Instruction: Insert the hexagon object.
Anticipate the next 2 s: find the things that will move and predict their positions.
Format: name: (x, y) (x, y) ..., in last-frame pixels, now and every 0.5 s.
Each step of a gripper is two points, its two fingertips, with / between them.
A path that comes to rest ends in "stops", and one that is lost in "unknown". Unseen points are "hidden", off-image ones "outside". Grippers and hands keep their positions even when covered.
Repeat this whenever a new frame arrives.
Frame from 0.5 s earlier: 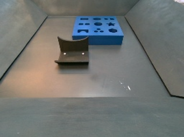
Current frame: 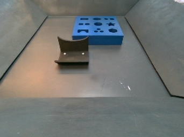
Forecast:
green hexagonal peg: hidden (109, 7) (115, 16) (115, 20) (115, 20)
robot gripper: outside outside (110, 13)/(121, 12) (111, 17)/(121, 16) (111, 18)/(121, 15)

